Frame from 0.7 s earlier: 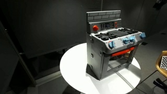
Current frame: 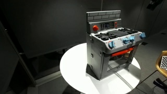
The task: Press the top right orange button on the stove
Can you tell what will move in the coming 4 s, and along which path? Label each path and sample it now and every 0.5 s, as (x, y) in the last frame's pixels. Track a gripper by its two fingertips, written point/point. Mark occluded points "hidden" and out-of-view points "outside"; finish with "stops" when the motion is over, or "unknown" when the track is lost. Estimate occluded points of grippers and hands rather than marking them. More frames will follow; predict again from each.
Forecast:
black robot gripper: (147, 8)/(152, 10) (138, 13)/(144, 14) (128, 18)/(135, 17) (120, 21)/(128, 20) (117, 23)/(125, 22) (116, 23)/(123, 23) (119, 23)/(127, 22) (132, 18)/(139, 17) (145, 13)/(152, 13)

